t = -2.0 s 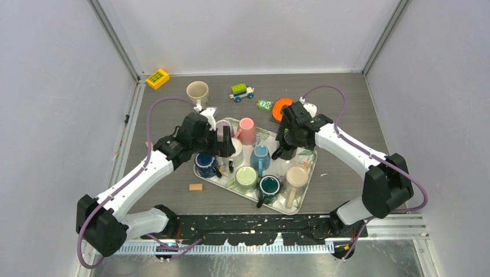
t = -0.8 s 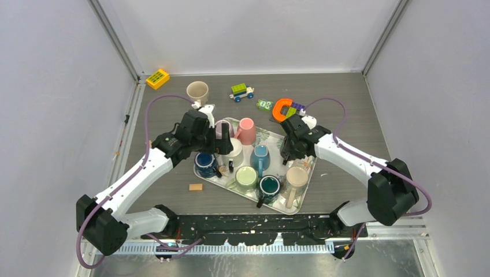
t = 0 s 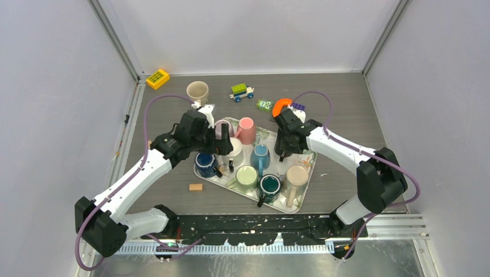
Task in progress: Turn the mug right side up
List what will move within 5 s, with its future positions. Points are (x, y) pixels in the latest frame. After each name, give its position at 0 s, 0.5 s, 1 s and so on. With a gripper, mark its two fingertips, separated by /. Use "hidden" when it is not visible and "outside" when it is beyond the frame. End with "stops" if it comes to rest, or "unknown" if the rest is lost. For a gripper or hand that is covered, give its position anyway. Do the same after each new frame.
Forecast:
black mug: (286, 146) (286, 146) (288, 147) (288, 147) (291, 144) (292, 129) (272, 107) (254, 90) (246, 86) stops
robot's left gripper: (211, 146)/(232, 148) (210, 146)/(232, 147) (210, 146)/(232, 147) (210, 146)/(232, 148) (212, 147)/(234, 147) (222, 141)/(241, 136) (227, 130)/(238, 118) (238, 121)/(239, 106) (238, 111)/(235, 99) (237, 106)/(234, 98) (235, 102)/(234, 99)
robot's right gripper: (281, 149)/(293, 151) (279, 149)/(288, 153) (283, 150)/(290, 154) (284, 152)/(289, 154) (287, 150)/(291, 151) (288, 134)/(292, 135) (271, 114)/(274, 116) (248, 96)/(251, 98) (242, 95)/(244, 97) (238, 98)/(239, 101) (236, 98)/(238, 100)

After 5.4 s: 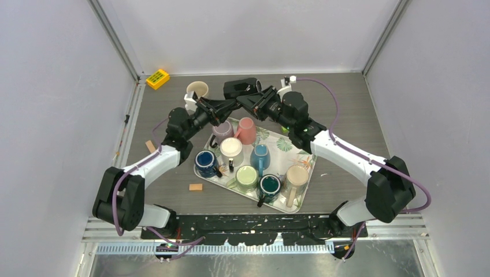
black mug: (241, 88) (239, 92) (211, 96) (178, 99) (173, 103) (174, 106) (175, 103) stops
robot's left gripper: (236, 103)/(235, 101) (233, 106)/(233, 104) (209, 107)/(210, 104) (172, 110)/(175, 108) (165, 113)/(168, 111) (172, 111)/(175, 110) (173, 107)/(176, 106) (173, 103)/(178, 101) (174, 104)/(180, 102) (177, 111)/(182, 109) (173, 103)/(183, 99)
robot's right gripper: (237, 100)/(239, 102) (236, 105)/(243, 113) (235, 107)/(250, 117) (250, 112)/(268, 119) (266, 113)/(287, 118) (280, 116)/(302, 120) (280, 118)/(303, 121) (278, 119)/(301, 122) (278, 120)/(301, 123) (277, 122)/(300, 125) (280, 127)/(303, 130)

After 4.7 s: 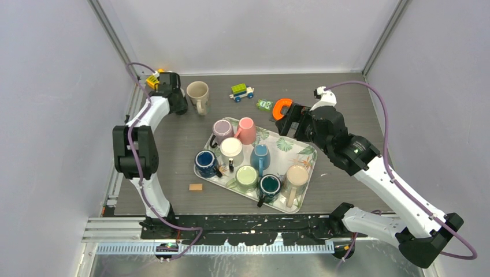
tall cream floral mug: (296, 180) (296, 180) (296, 180) (296, 180) (296, 179) (299, 169) (300, 164) (299, 159) (290, 151) stops
robot's left gripper: (176, 110)/(183, 107) (183, 102)/(199, 97) (212, 118)/(229, 118) (212, 117)/(229, 118) (212, 119)/(229, 119) (212, 120)/(229, 120) stops
robot's right gripper: (277, 122)/(300, 126) (286, 137)/(310, 142) (302, 163)/(326, 170) (293, 183)/(318, 189) (286, 187)/(309, 193) (293, 183)/(300, 185) (297, 177)/(306, 180) (298, 171)/(303, 172) (286, 164)/(291, 164) (279, 163)/(297, 163) (278, 159)/(296, 161)

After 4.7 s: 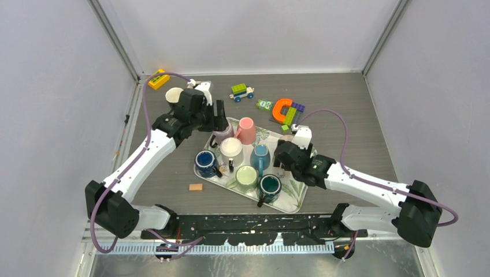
tall cream floral mug: (287, 151) (287, 151) (288, 151) (289, 151) (291, 148) (292, 134) (278, 111) (261, 94) (251, 87) (241, 80) (240, 80)
robot's left gripper: (210, 123)/(227, 123) (210, 123)/(227, 123) (210, 123)/(227, 124) (210, 124)/(227, 124) (214, 125)/(231, 125) (227, 126)/(240, 122) (236, 123)/(244, 114) (242, 116)/(244, 105) (243, 112)/(243, 101) (243, 105)/(242, 98) (243, 103)/(242, 98)
robot's right gripper: (278, 157)/(296, 159) (281, 159)/(296, 161) (284, 158)/(292, 160) (286, 160)/(291, 161) (288, 160)/(294, 161) (290, 145)/(295, 146) (275, 118)/(280, 119) (257, 106)/(261, 108) (250, 94)/(253, 96) (237, 90)/(238, 93) (236, 93)/(237, 95)

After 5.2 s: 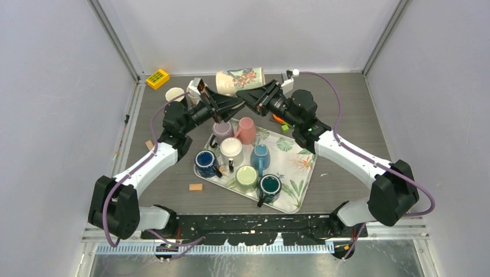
tall cream floral mug: (240, 81) (240, 82) (234, 85) (210, 89) (173, 98) (148, 109) (154, 111) (157, 113) (158, 112) (158, 112) hidden
robot's left gripper: (243, 103)/(242, 98) (241, 102)/(241, 99) (239, 103)/(239, 100) (212, 106)/(215, 104) (173, 119)/(177, 117) (153, 127)/(157, 125) (159, 125)/(162, 123) (161, 126)/(164, 124) (159, 119)/(167, 114) (153, 116)/(169, 106) (171, 121)/(191, 114)
robot's right gripper: (237, 94)/(238, 96) (237, 94)/(238, 97) (236, 94)/(238, 100) (235, 101)/(244, 111) (246, 109)/(262, 116) (251, 115)/(269, 120) (257, 117)/(276, 121) (259, 119)/(279, 122) (257, 120)/(277, 122) (257, 124)/(278, 126) (261, 128)/(282, 131)

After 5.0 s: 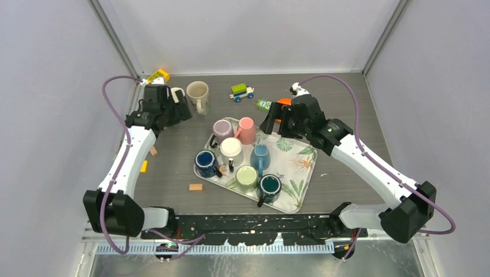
light blue mug: (260, 158) (260, 158) (260, 158) (264, 155) (270, 150) (271, 149) (272, 148) (272, 146) (266, 127) (253, 109) (238, 95)
robot's left gripper: (170, 121)/(189, 113) (191, 131)/(212, 127) (194, 132)/(214, 129) (196, 132)/(215, 129) (198, 133)/(217, 130) (198, 133)/(218, 130) (198, 134)/(218, 130) (201, 135)/(221, 131) (215, 133)/(231, 126) (231, 129)/(238, 117) (239, 121)/(238, 109)
robot's right gripper: (261, 127)/(282, 130) (257, 151)/(280, 151) (255, 159)/(275, 159) (261, 160)/(271, 160) (271, 154)/(281, 155) (271, 155)/(279, 155) (271, 154)/(276, 153) (271, 152)/(275, 152) (270, 134)/(274, 134) (247, 111)/(251, 113) (237, 105)/(239, 106)

